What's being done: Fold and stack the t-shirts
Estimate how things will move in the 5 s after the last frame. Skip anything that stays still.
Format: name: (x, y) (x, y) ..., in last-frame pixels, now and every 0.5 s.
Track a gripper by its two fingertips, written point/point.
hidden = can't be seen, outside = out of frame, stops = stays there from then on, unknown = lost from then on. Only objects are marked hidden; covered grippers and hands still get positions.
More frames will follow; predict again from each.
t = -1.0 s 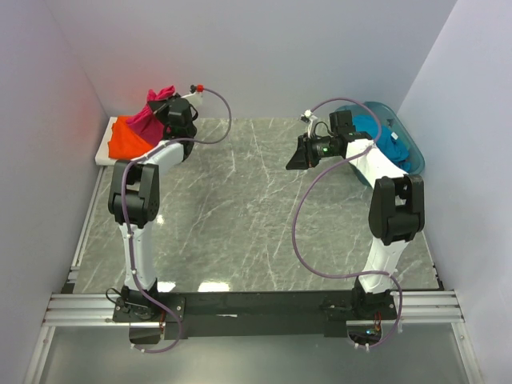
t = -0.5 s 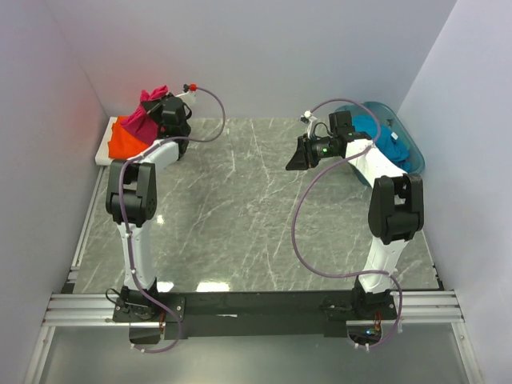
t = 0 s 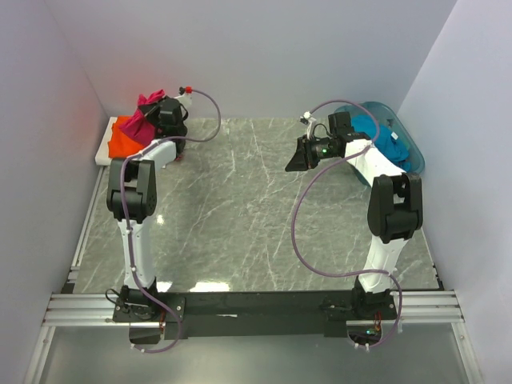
pink-red t-shirt: (151, 126) (150, 130) (149, 131) (146, 135) stops
robot's left gripper: (141, 107)/(141, 107) (131, 113)/(131, 113) (128, 118)/(128, 118) (100, 114)/(120, 122) (94, 85)/(122, 83) (113, 111)/(114, 110) (129, 134)/(129, 134) (120, 148)/(120, 148) (114, 137)/(119, 133) (122, 113)/(122, 112) (130, 124)/(130, 124)
robot's right gripper: (286, 169)/(288, 168) (285, 169)/(287, 168) (283, 170)/(286, 169) (283, 171)/(286, 170) (284, 172)/(286, 170) (283, 173)/(285, 172) (281, 175)/(284, 173) (280, 177)/(283, 175) (273, 179)/(276, 176) (212, 174)/(214, 173) (223, 178)/(225, 177)

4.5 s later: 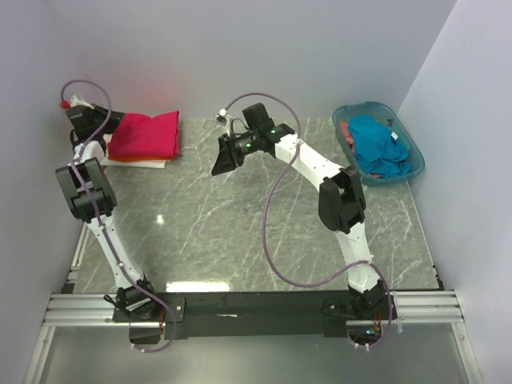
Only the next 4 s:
robot's left gripper: (124, 114)/(124, 114) (129, 123)/(129, 123) (123, 119)/(123, 119) (121, 123)/(121, 123) (120, 113)/(125, 108) (116, 101)/(131, 93) (124, 144)/(148, 135) (159, 191)/(182, 188) (153, 185)/(179, 184)
robot's right gripper: (212, 174)/(214, 172) (223, 178)/(225, 177) (230, 182)/(231, 181) (235, 178)/(236, 176) (239, 184)/(240, 182) (266, 180)/(268, 177) (315, 172)/(320, 168) (350, 151)/(358, 149) (365, 139)/(373, 139)

